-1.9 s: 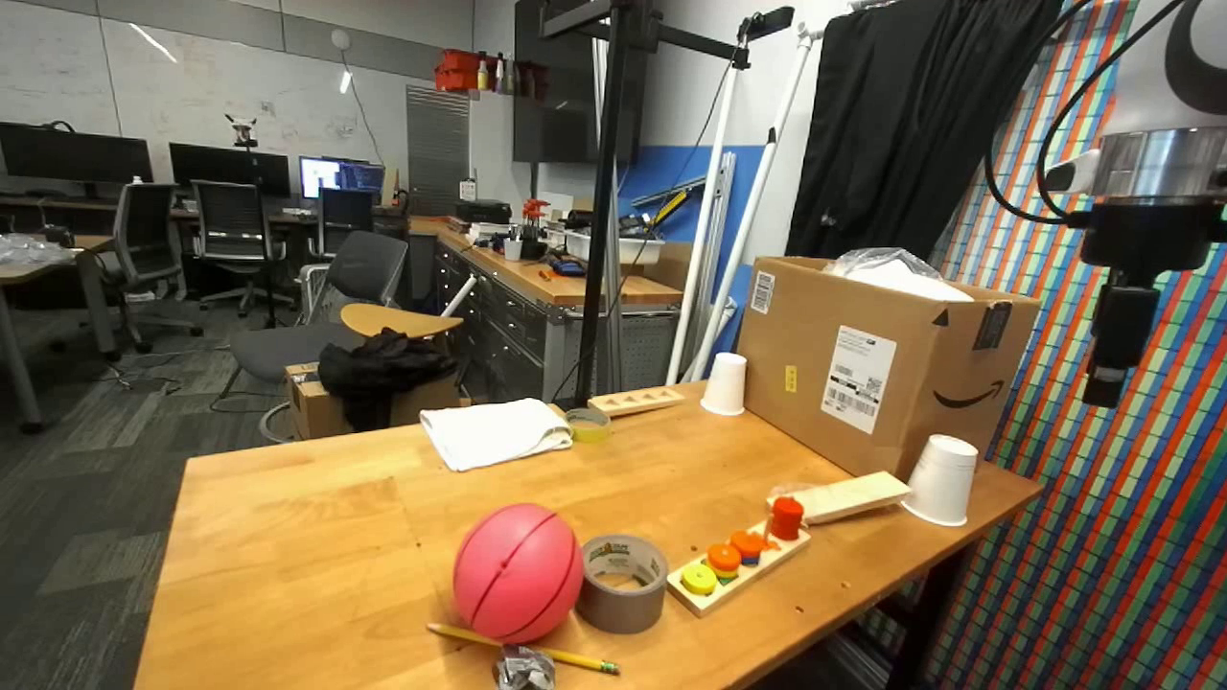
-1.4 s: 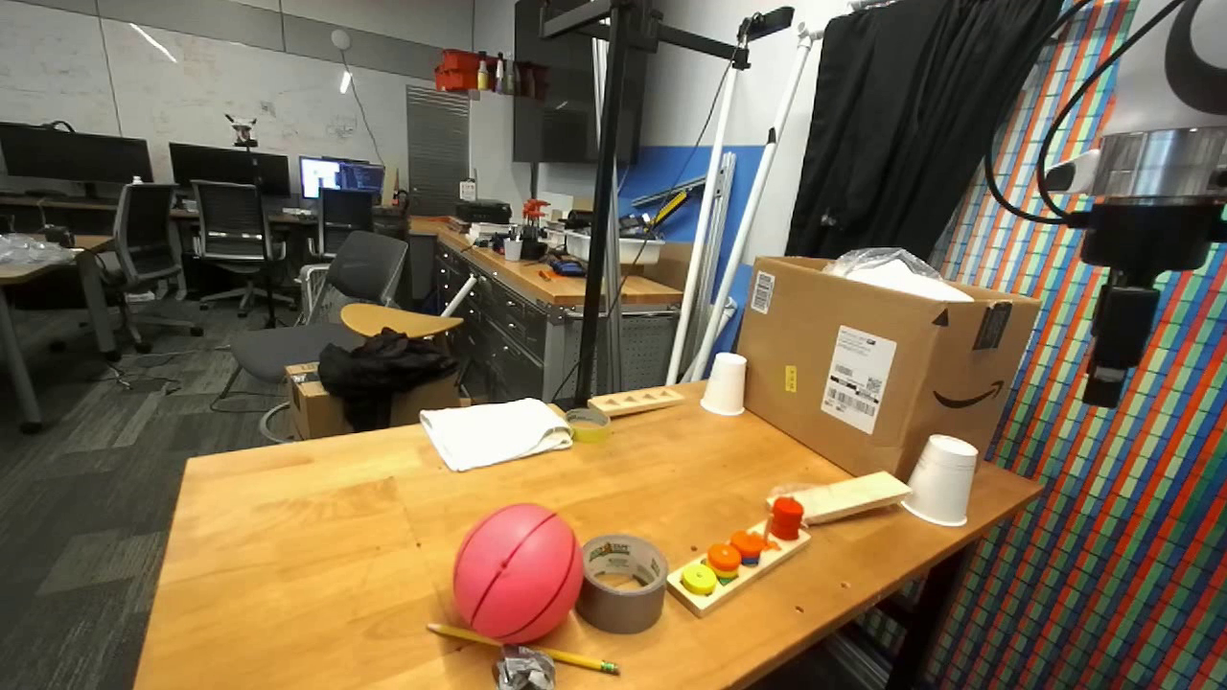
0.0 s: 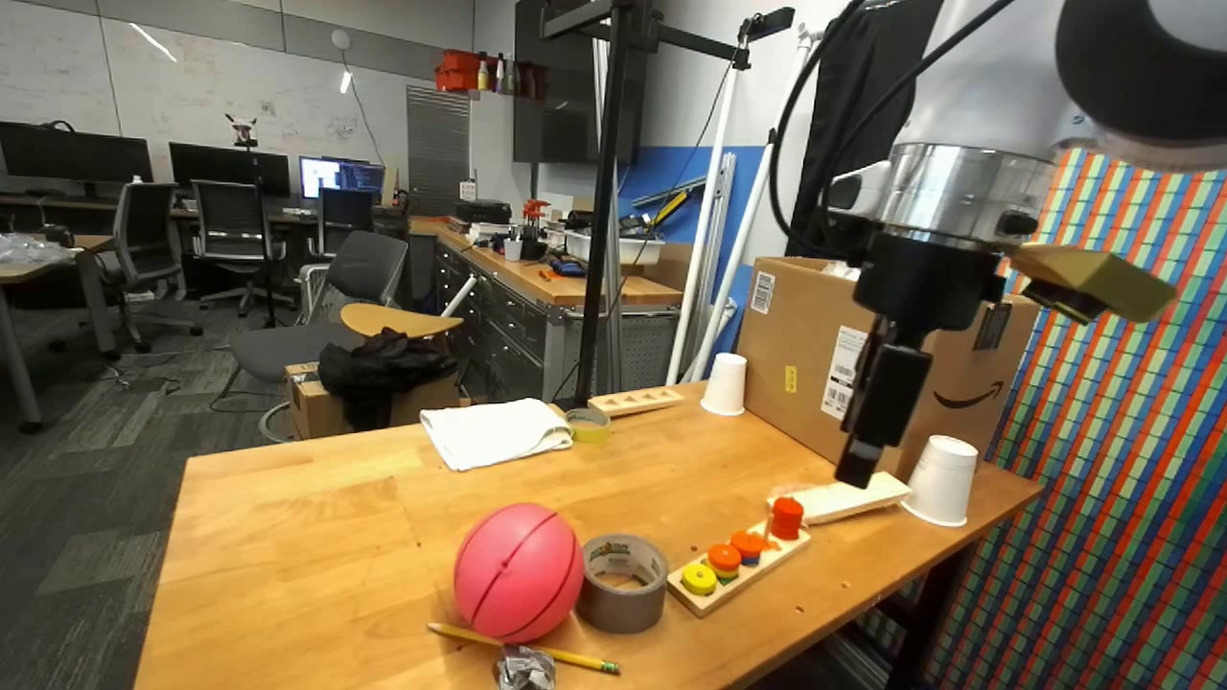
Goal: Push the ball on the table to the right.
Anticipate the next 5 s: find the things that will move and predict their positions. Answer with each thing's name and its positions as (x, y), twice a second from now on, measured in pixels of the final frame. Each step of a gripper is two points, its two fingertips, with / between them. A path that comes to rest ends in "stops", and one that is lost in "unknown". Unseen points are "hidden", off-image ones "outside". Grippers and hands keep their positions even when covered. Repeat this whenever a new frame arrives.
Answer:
pink mini basketball: (518, 573) (518, 573) (518, 573) (518, 573) (518, 573) (518, 573) (518, 573) (518, 574) (520, 574) (521, 575) (535, 552)
gripper: (850, 432)/(848, 479) (659, 472)/(655, 542) (512, 543)/(531, 655) (456, 521)/(514, 599) (443, 504)/(524, 551) (461, 591)/(569, 616) (449, 603)/(565, 627) (466, 581)/(571, 607) (435, 594)/(538, 622) (429, 566)/(520, 596) (466, 536)/(543, 564)

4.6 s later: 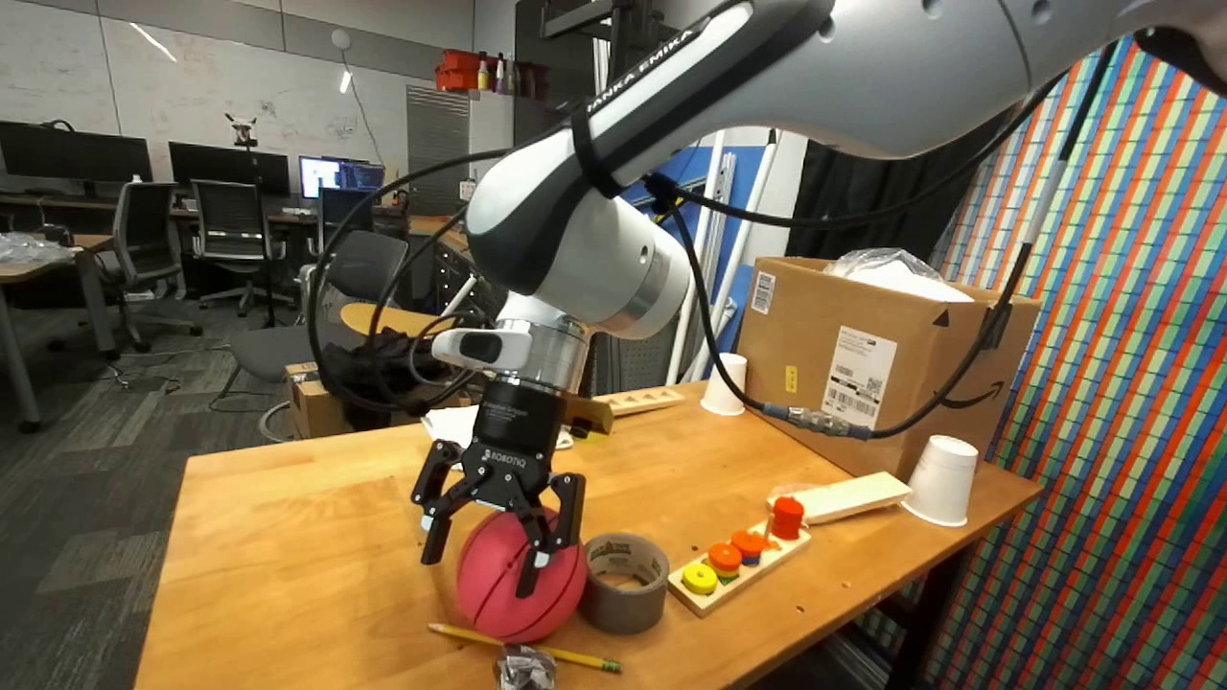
pink mini basketball: (521, 575) (536, 545) (531, 498) (458, 497) (355, 510) (323, 523) (393, 517) (469, 511) (472, 513) (452, 517) (473, 509)
gripper: (435, 567)/(523, 596) (484, 497)/(556, 525) (581, 310)/(628, 344) (583, 319)/(612, 360) (522, 395)/(543, 452) (478, 416)/(500, 483) (443, 397)/(466, 467) (412, 402)/(429, 466) (389, 442)/(398, 496) (403, 487)/(410, 536) (437, 474)/(446, 518)

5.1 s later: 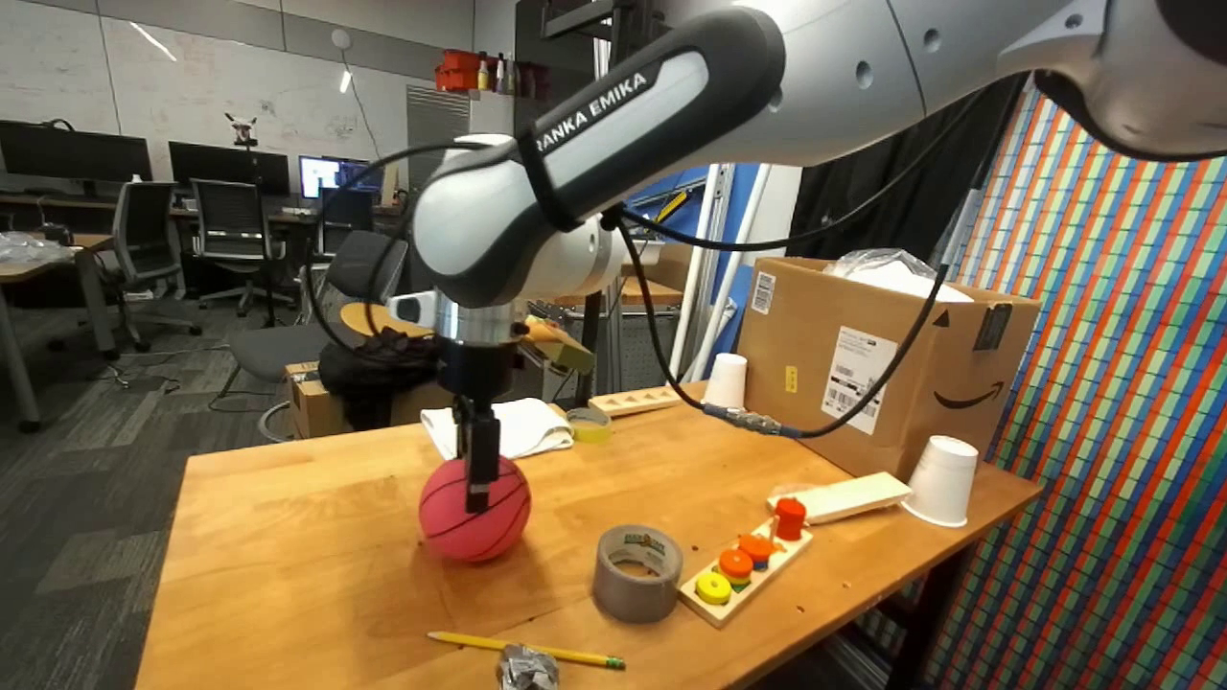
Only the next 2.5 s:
pink mini basketball: (475, 508) (594, 451) (673, 401) (702, 389) (756, 410) (786, 426)
gripper: (459, 470)/(470, 511) (654, 411)/(670, 442) (725, 328)/(741, 363) (693, 345)/(715, 385) (644, 389)/(667, 435) (642, 408)/(664, 452)

